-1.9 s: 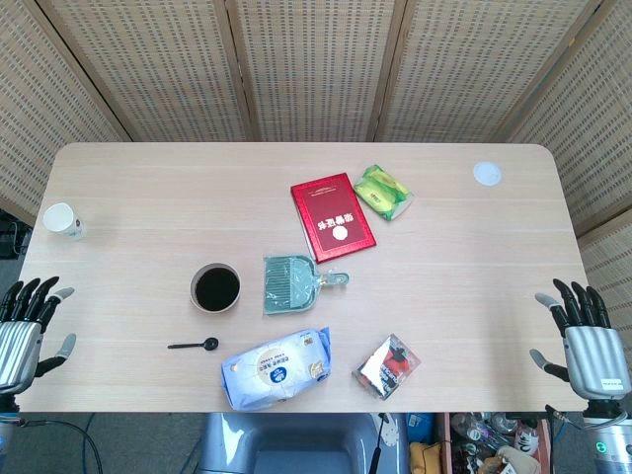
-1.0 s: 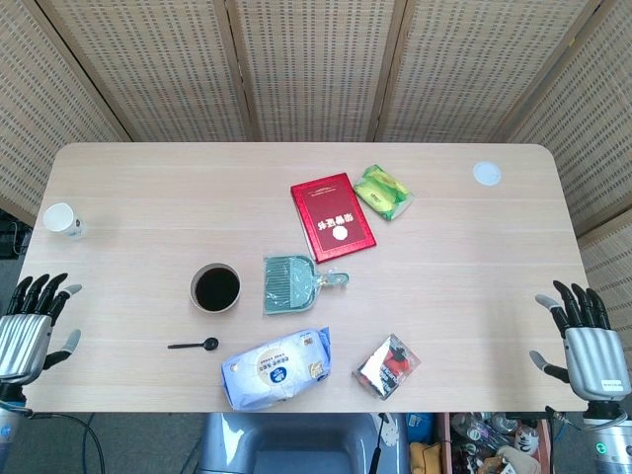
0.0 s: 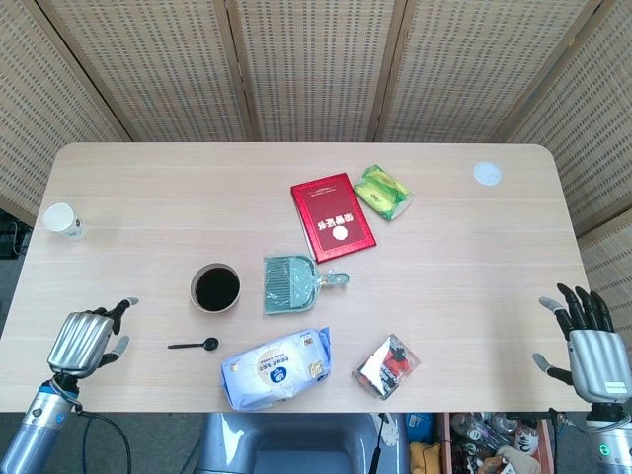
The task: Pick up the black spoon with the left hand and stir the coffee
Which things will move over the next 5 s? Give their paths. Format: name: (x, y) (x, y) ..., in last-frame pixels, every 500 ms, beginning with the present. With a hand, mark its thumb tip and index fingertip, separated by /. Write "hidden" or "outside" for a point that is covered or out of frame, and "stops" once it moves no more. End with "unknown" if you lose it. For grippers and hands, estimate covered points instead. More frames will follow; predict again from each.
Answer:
black spoon: (196, 345) (196, 345) (196, 345) (196, 345) (196, 345) (196, 345) (196, 345) (196, 345) (193, 346) (189, 344) (184, 323)
left robot hand: (127, 338)/(137, 300) (151, 340)/(160, 318) (164, 345)/(170, 327) (172, 349)/(176, 335) (176, 353)/(179, 341) (177, 352)/(179, 342) (178, 350)/(179, 342) (176, 352)/(175, 345) (173, 353)/(172, 345) (168, 348)/(167, 340) (162, 320)/(164, 312)
right robot hand: (534, 355)/(540, 299) (536, 356)/(542, 301) (537, 359)/(543, 303) (538, 360)/(544, 305) stops

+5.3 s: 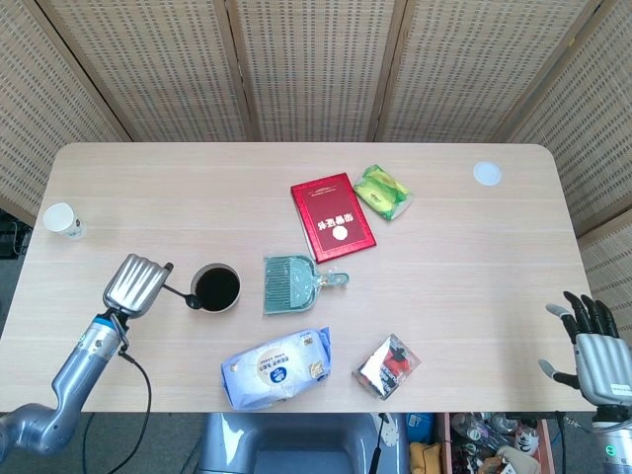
black spoon: (184, 296) (196, 292) (209, 283) (218, 285) (221, 280) (221, 281) (221, 285) (214, 279) (216, 288) (221, 281) (224, 285)
left robot hand: (161, 288)/(165, 281) (191, 281)/(197, 276) (204, 274)/(211, 269) (214, 277)/(221, 272) (218, 273)/(225, 268) (219, 273)/(225, 268) (219, 277)/(226, 273) (211, 271)/(218, 266) (212, 279)/(219, 275) (219, 273)/(226, 268) (220, 277)/(227, 272)
right robot hand: (540, 360)/(547, 306) (542, 362)/(550, 307) (544, 363)/(551, 309) (546, 365)/(555, 311) (548, 366)/(557, 312) (550, 367)/(559, 312) (551, 367)/(561, 313) (552, 368)/(562, 313) (554, 369)/(564, 315) stops

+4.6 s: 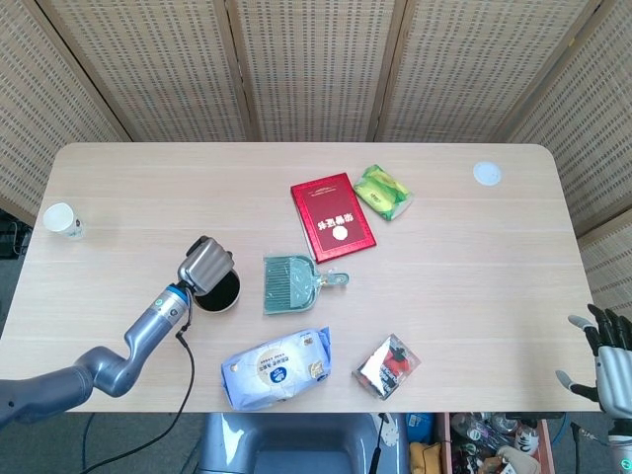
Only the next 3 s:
left robot hand: (219, 271)/(226, 266) (220, 278)/(227, 274) (216, 276)/(223, 271) (213, 275)/(220, 270) (197, 277)/(206, 262) (153, 293)/(158, 253) (120, 313)/(115, 256)
right robot hand: (557, 371)/(569, 318) (556, 369)/(568, 316) (555, 368)/(567, 314) (555, 368)/(567, 313) (555, 366)/(567, 311) (545, 359)/(554, 304) (534, 355)/(539, 299)

